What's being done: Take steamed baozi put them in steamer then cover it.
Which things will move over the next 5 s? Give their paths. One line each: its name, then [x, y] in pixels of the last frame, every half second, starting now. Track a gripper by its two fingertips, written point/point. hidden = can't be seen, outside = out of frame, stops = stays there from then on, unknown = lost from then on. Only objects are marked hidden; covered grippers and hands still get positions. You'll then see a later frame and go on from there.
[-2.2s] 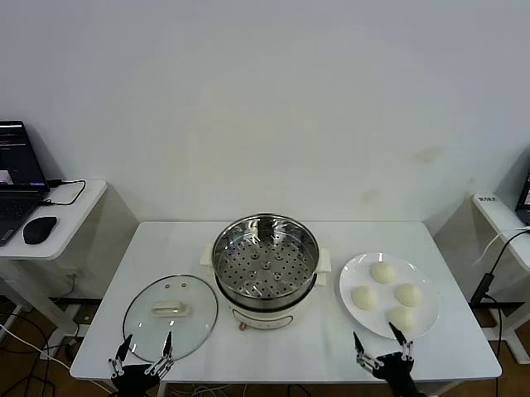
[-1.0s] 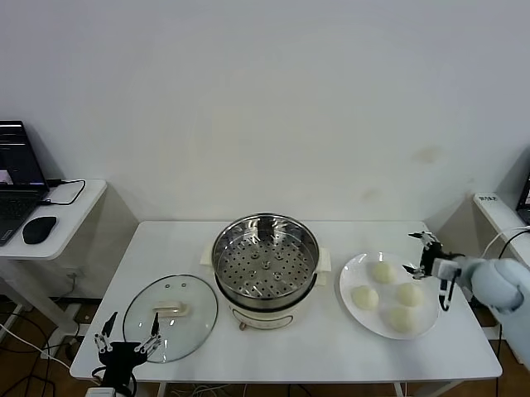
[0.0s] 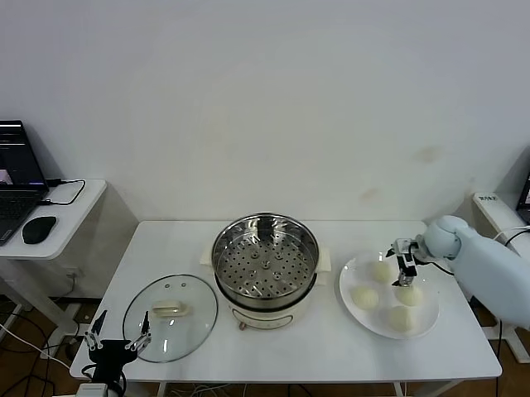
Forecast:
white baozi: [383, 272] [383, 272] [383, 258] [383, 241] [331, 233] [279, 225] [263, 230] [263, 237] stops
robot's left gripper: [106, 310]/[147, 312] [104, 309]/[145, 311] [102, 307]/[143, 308] [108, 303]/[149, 304] [104, 300]/[145, 301] [97, 299]/[138, 299] [96, 298]/[137, 297] [94, 297]/[136, 297] [96, 293]/[139, 293] [102, 294]/[144, 295] [100, 299]/[141, 300]
robot's right gripper: [389, 259]/[393, 285] [385, 263]/[388, 282] [386, 260]/[390, 278] [377, 222]/[381, 241] [316, 194]/[324, 214] [265, 214]/[281, 230] [256, 226]/[275, 236] [251, 225]/[277, 239] [288, 202]/[308, 227] [358, 233]/[372, 264] [378, 271]/[390, 301]

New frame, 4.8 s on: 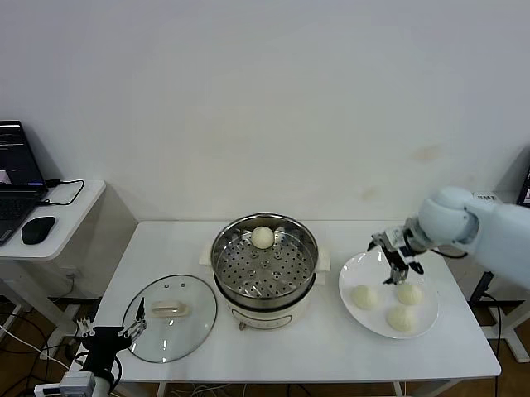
white baozi: [364, 297] [364, 297] [364, 297] [364, 297] [341, 269] [318, 241] [284, 232] [246, 251] [237, 262] stops
robot's left gripper: [100, 296]/[142, 298] [96, 299]/[138, 300] [94, 299]/[136, 300] [94, 300]/[136, 301] [96, 297]/[138, 298] [101, 294]/[143, 295] [92, 292]/[135, 293] [87, 292]/[131, 292] [87, 291]/[130, 291] [92, 290]/[135, 291] [98, 295]/[140, 296]
robot's right gripper: [374, 259]/[387, 290] [378, 281]/[389, 311] [367, 283]/[375, 312] [364, 288]/[369, 308] [371, 269]/[375, 289] [339, 218]/[343, 240] [274, 223]/[276, 245] [243, 246]/[244, 267] [243, 241]/[244, 271] [300, 222]/[308, 253] [377, 255]/[390, 286]

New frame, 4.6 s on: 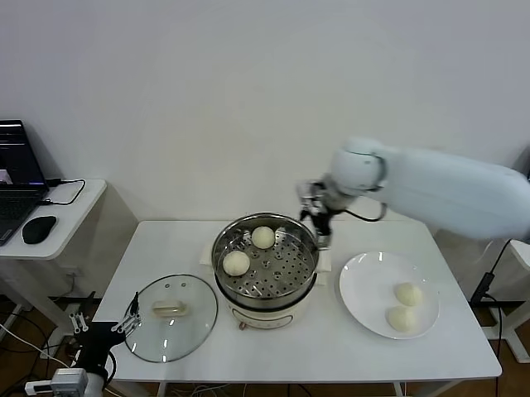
white baozi: [402, 318] [402, 318] [402, 318] [402, 318] [402, 316] [404, 306] [361, 265] [319, 224] [276, 256] [268, 276] [270, 285]
robot's left gripper: [93, 291]/[136, 292] [99, 297]/[141, 298] [99, 302]/[141, 303] [96, 303]/[138, 304] [96, 303]/[138, 303] [95, 301]/[138, 302] [96, 298]/[138, 299] [90, 300]/[133, 300] [84, 299]/[128, 299] stops
robot's right gripper: [317, 226]/[327, 256] [388, 265]/[402, 296] [413, 300]/[427, 333] [406, 304]/[417, 334] [402, 309]/[409, 331] [404, 298]/[410, 317] [386, 239]/[390, 259] [317, 215]/[325, 235] [271, 248]/[287, 264] [262, 269]/[282, 282] [260, 275]/[286, 290]

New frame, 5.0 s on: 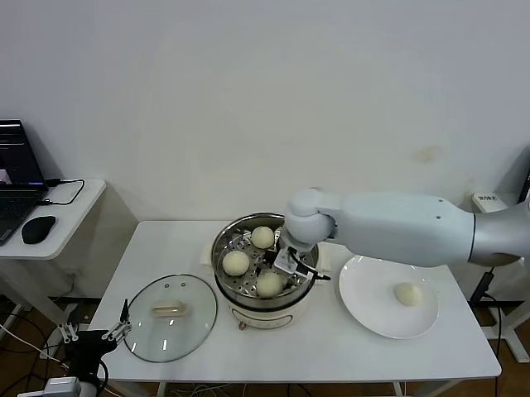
white baozi: [408, 294] [408, 294] [408, 294] [408, 294] [408, 294] [407, 290] [398, 269] [389, 247] [360, 234] [299, 233] [287, 245]
robot's left gripper: [81, 301]/[126, 300] [81, 297]/[125, 297] [89, 292]/[132, 293] [93, 295]/[136, 296] [90, 297]/[133, 298] [87, 298]/[130, 299] [86, 299]/[129, 299] [87, 295]/[131, 296] stops
robot's right gripper: [260, 275]/[286, 290] [269, 230]/[292, 254] [345, 224]/[358, 255] [403, 256]/[413, 286] [418, 275]/[426, 304] [412, 281]/[418, 307] [409, 285]/[413, 304] [409, 261]/[413, 280] [361, 209]/[363, 231] [298, 217]/[299, 240] [294, 236]/[294, 257]

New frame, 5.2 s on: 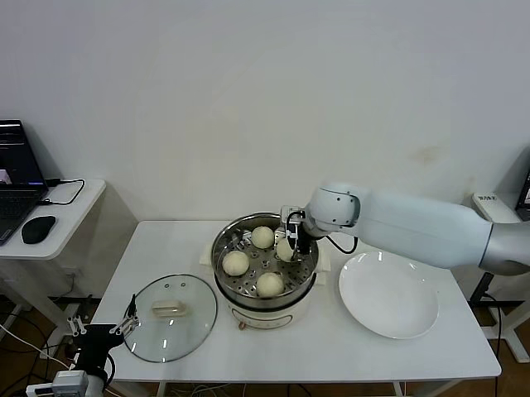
glass lid with cream handle: [171, 318] [171, 318] [171, 318] [171, 318] [171, 318] [171, 318] [171, 318] [171, 318] [170, 318] [168, 318] [160, 317]
robot's left gripper: [90, 295]/[133, 295] [89, 294]/[132, 294] [91, 294]/[134, 293] [95, 295]/[137, 295] [97, 290]/[137, 300] [142, 306]/[156, 326] [159, 301]/[165, 321] [163, 291]/[168, 310] [165, 280]/[170, 299] [165, 285]/[169, 295] [162, 291]/[163, 293]
robot's right gripper: [294, 239]/[294, 260] [295, 228]/[294, 258] [309, 210]/[300, 241] [340, 192]/[314, 217] [400, 252]/[367, 261] [429, 299]/[393, 301] [433, 321]/[397, 321] [434, 330]/[397, 329] [431, 335]/[395, 334] [426, 336]/[390, 336] [422, 334]/[386, 335]

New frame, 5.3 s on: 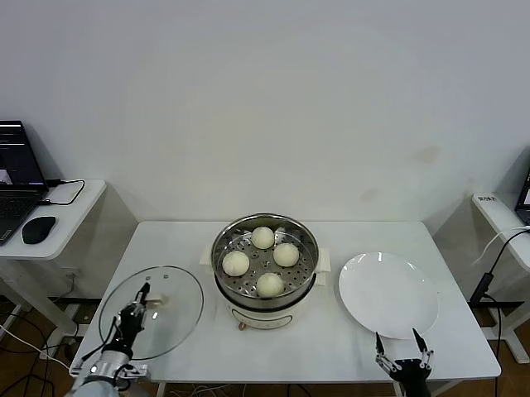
glass lid with cream handle: [152, 313] [134, 280] [164, 254] [212, 248] [255, 251] [265, 256] stops
robot's left gripper: [153, 286]/[153, 287] [117, 249]/[119, 251] [150, 223]/[152, 225] [207, 209]/[207, 211] [250, 215]/[250, 217] [266, 219]/[266, 221] [265, 223]/[266, 226] [267, 225]/[268, 227] [261, 216]/[264, 232] [242, 228]/[258, 253] [173, 261]/[212, 276]
robot's right gripper: [417, 332]/[382, 333] [413, 330]/[378, 333] [401, 330]/[367, 333] [395, 330]/[361, 333] [397, 332]/[363, 336] [394, 334]/[361, 338] [391, 335]/[358, 339] [390, 336]/[357, 341] [387, 337]/[354, 342] [391, 339]/[357, 344] [398, 333]/[364, 339]

